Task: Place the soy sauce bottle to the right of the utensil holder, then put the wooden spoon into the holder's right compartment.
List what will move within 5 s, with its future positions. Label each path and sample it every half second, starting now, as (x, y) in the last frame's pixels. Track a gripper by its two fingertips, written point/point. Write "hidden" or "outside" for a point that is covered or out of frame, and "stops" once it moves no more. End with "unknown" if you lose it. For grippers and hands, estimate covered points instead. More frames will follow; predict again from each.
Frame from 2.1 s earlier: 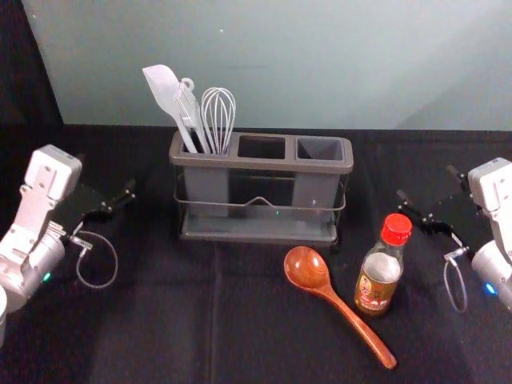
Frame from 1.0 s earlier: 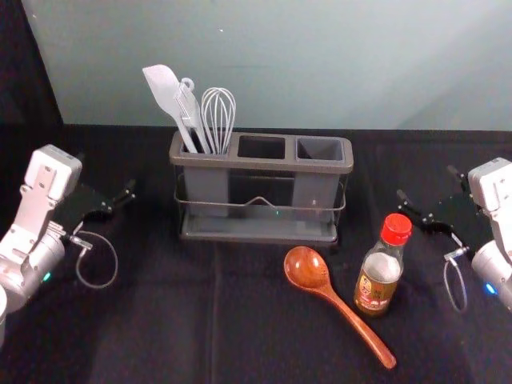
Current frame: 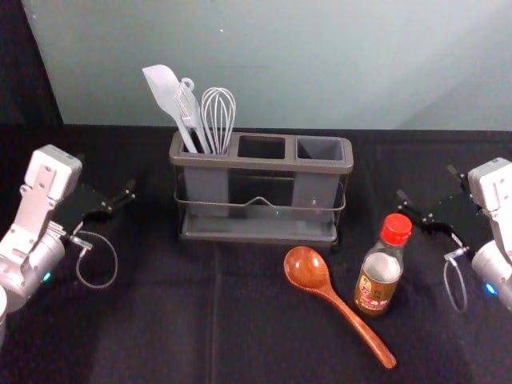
robot's right gripper: (400, 196)/(446, 172) (400, 196)/(446, 172) (400, 196)/(446, 172) (415, 204)/(464, 180) (435, 194)/(490, 170) (423, 210)/(476, 183) (411, 218)/(462, 188) (368, 238)/(414, 207) (359, 235)/(404, 206) (361, 234)/(401, 209) (371, 229)/(390, 217)

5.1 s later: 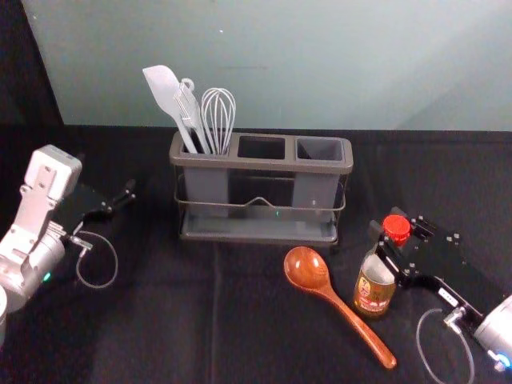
soy sauce bottle with red cap: (381, 269) (388, 244) (395, 220) (386, 200) (378, 192) (372, 190) (369, 191) (365, 193) stops
robot's right gripper: (372, 228)/(390, 217) (381, 215)/(398, 204) (391, 178)/(408, 169) (380, 159)/(397, 150) (373, 151)/(390, 143) (367, 149)/(384, 141) (364, 150)/(381, 143) (366, 141)/(396, 128) (372, 161)/(419, 138) (323, 252)/(364, 217) (303, 305)/(339, 269)

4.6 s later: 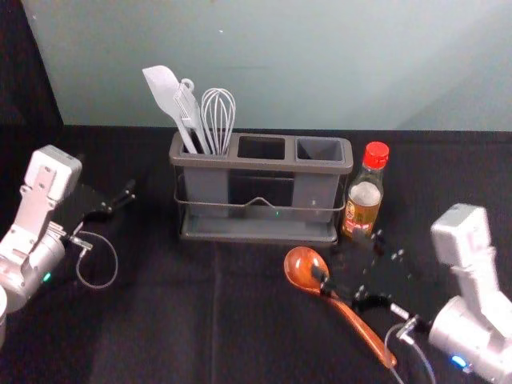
robot's right gripper: (314, 272)/(353, 236) (302, 305)/(338, 269) (302, 305)/(338, 268) (305, 305)/(341, 270) (297, 298)/(333, 266) (292, 291)/(328, 261) (288, 287)/(323, 258) (283, 286)/(319, 256) (282, 285)/(318, 255) (282, 286)/(317, 256) (288, 281)/(318, 255)

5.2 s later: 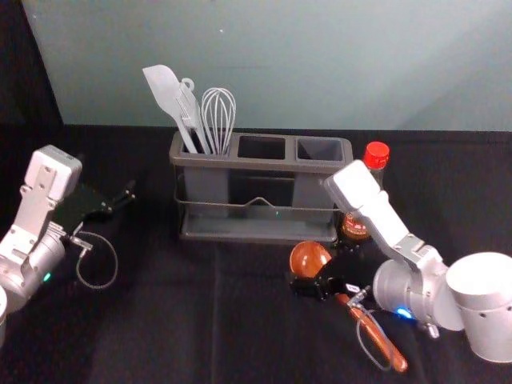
wooden spoon: (342, 299) (355, 284) (384, 244) (401, 227) (404, 215) (375, 166) (347, 109) (338, 75) (333, 76) (327, 84) (322, 93)
robot's right gripper: (291, 280)/(322, 252) (299, 255)/(334, 224) (345, 198)/(389, 169) (356, 193)/(401, 165) (362, 184)/(407, 157) (333, 128)/(377, 102) (304, 71)/(347, 41) (296, 36)/(339, 8) (290, 15)/outside (288, 21)/outside (287, 44)/(329, 21)

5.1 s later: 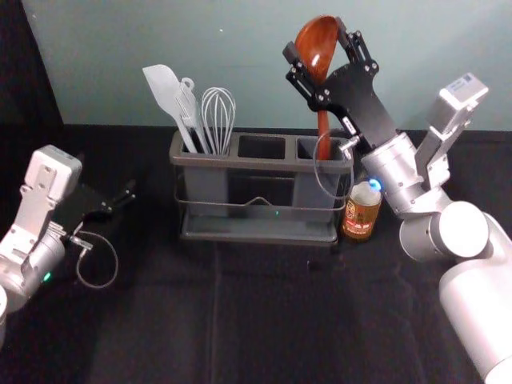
wooden spoon: (321, 94) (322, 122) (323, 137) (309, 155) stops
robot's right gripper: (288, 51)/(330, 28) (291, 78)/(331, 57) (292, 94)/(332, 74) (294, 77)/(343, 53) (299, 74)/(350, 47) (319, 122)/(373, 91) (361, 190)/(413, 161) (431, 182)/(487, 163) (427, 146)/(483, 129) (403, 159)/(454, 142) (402, 166)/(452, 149)

